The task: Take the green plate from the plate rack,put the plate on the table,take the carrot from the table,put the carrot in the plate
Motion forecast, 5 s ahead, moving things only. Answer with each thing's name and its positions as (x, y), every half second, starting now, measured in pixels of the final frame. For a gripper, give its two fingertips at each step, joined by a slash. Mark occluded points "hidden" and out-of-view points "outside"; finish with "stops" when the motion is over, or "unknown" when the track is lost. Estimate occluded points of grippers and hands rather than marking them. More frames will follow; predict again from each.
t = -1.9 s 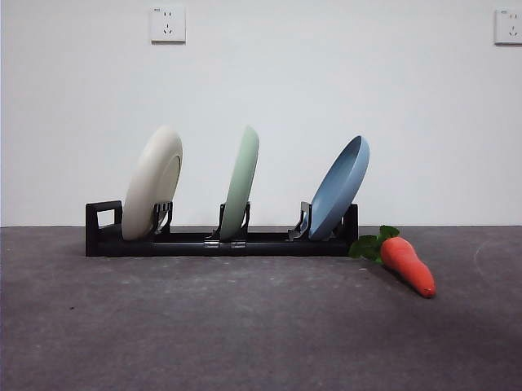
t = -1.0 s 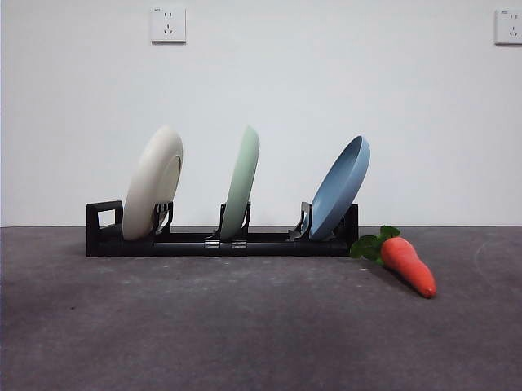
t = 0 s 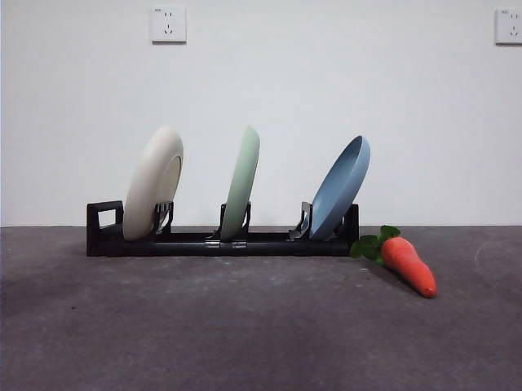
green plate: (240, 182) (240, 182) (240, 182) (240, 182) (243, 181) (247, 152) (249, 70) (213, 116) (207, 259) (218, 277) (226, 289)
left gripper: outside (171, 26)/(215, 14) (229, 111)/(279, 89) (241, 154)/(279, 142) (260, 145)/(265, 146) (263, 113)/(268, 114) (268, 24)/(273, 22) (241, 104)/(246, 99) (227, 269)/(231, 260) (270, 235)/(277, 229) (297, 213)/(307, 210)

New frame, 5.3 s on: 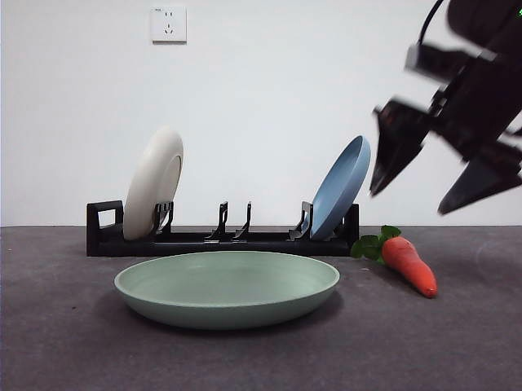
orange carrot with green leaves: (397, 260) (397, 260) (363, 200) (266, 225) (223, 267) (222, 271) stops
right gripper: (372, 195)/(440, 214) (374, 267)/(429, 271) (353, 214)/(381, 205) (258, 243)/(289, 233) (205, 281)/(262, 275) (241, 134)/(318, 164) outside outside outside outside outside

